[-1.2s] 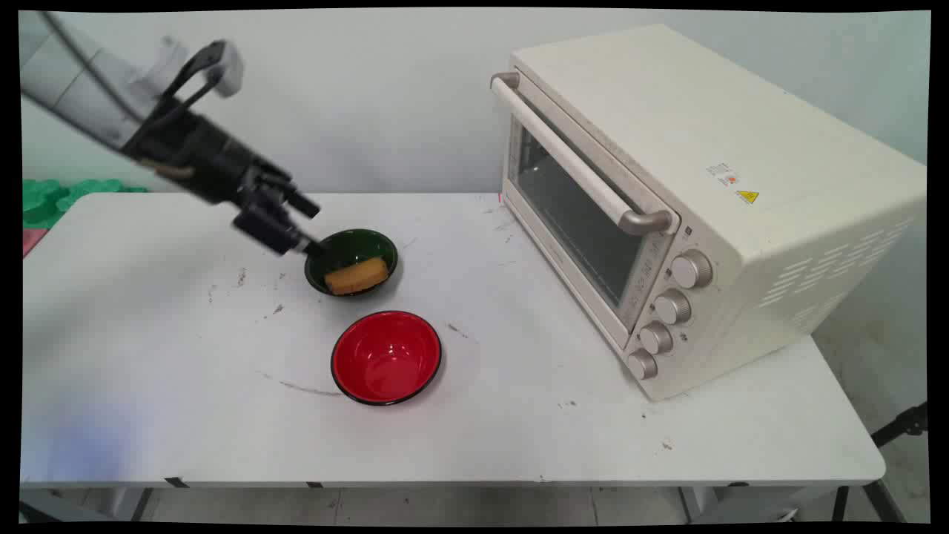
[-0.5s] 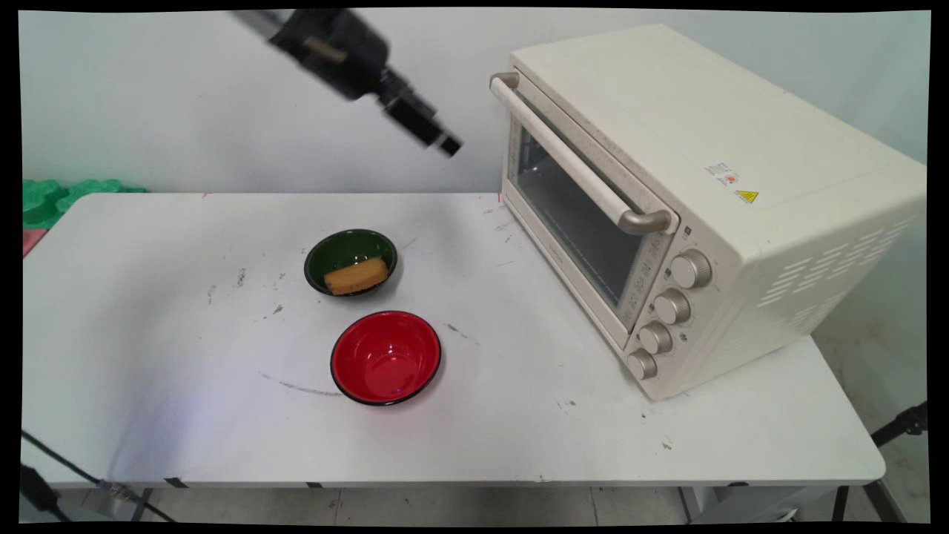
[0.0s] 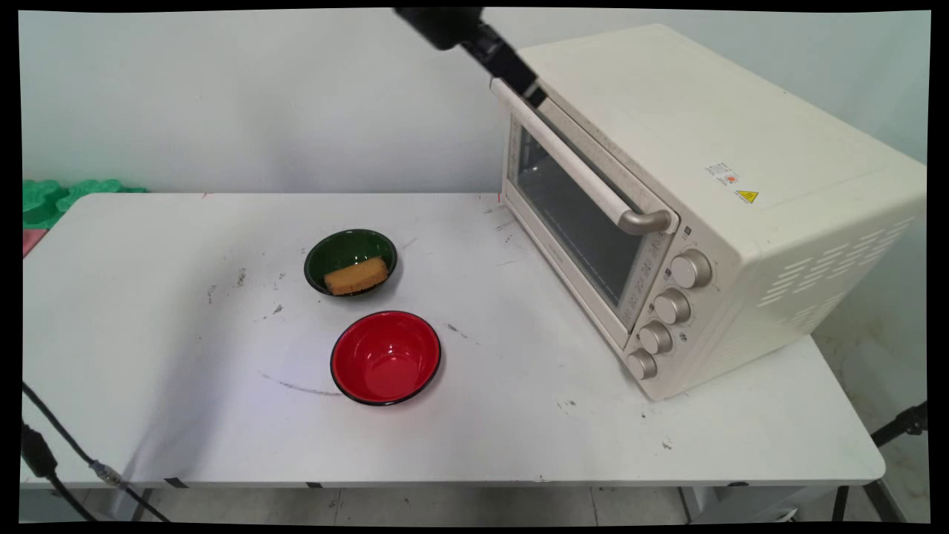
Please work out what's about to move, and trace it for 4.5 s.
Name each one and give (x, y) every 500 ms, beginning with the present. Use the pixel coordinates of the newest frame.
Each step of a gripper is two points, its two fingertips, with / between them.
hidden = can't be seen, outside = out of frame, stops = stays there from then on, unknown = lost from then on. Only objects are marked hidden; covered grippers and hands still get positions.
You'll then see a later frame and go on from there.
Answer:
oven door with glass window and handle: (578, 203) (578, 203) (578, 203) (578, 203) (578, 203) (573, 206) (564, 211) (544, 220) (523, 234) (505, 251)
black robot gripper: (537, 104)/(543, 96) (574, 100)/(581, 91) (577, 103)/(582, 96) (564, 109)/(567, 103) (558, 126)/(559, 120) (551, 142)/(552, 134) (534, 151)/(535, 144) (499, 181)/(502, 173) (470, 211)/(473, 203) (441, 241)/(444, 232)

